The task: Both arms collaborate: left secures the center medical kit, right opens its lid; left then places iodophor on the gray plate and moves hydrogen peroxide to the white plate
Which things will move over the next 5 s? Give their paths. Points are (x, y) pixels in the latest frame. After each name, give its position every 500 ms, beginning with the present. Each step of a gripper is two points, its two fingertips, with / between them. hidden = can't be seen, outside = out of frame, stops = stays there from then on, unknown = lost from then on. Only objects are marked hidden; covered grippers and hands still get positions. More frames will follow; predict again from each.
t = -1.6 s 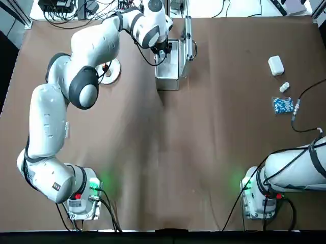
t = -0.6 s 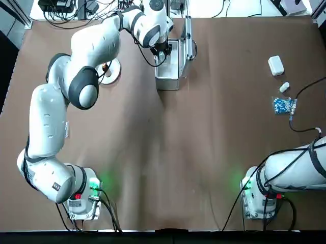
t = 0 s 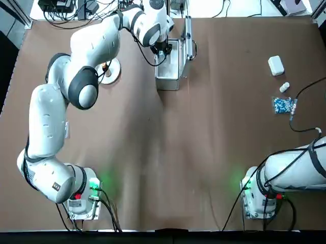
small white hydrogen peroxide bottle: (162, 56) (162, 56) (162, 56) (162, 57) (162, 57) (161, 53) (161, 47) (158, 40) (146, 33) (133, 25) (116, 18)
left gripper: (157, 55)/(167, 54) (158, 56)/(166, 55) (158, 57)/(166, 57) (158, 58)/(165, 57) (158, 59)/(165, 58) (158, 56)/(165, 54) (158, 49)/(165, 47) (156, 42)/(162, 40) (143, 36)/(150, 32) (131, 29)/(137, 24) (113, 22)/(118, 16)

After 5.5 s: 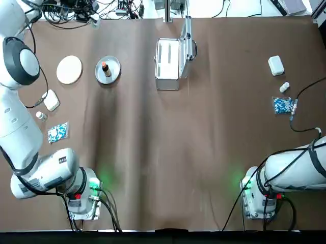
small white hydrogen peroxide bottle: (95, 21) (83, 33) (75, 45) (71, 57) (69, 64) (67, 66) stops
left gripper: (92, 21)/(96, 15) (81, 30)/(82, 24) (72, 42)/(73, 35) (70, 55)/(69, 48) (68, 62)/(67, 56) (66, 64)/(65, 57) (65, 66)/(63, 58) (64, 66)/(63, 52) (64, 60)/(65, 43) (75, 50)/(81, 35) (83, 40)/(93, 26)

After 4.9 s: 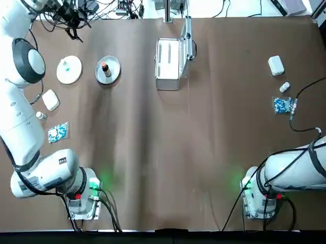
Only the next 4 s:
left gripper: (83, 42)/(91, 27) (90, 33)/(102, 21) (93, 24)/(108, 16) (92, 19)/(108, 13) outside outside outside outside outside

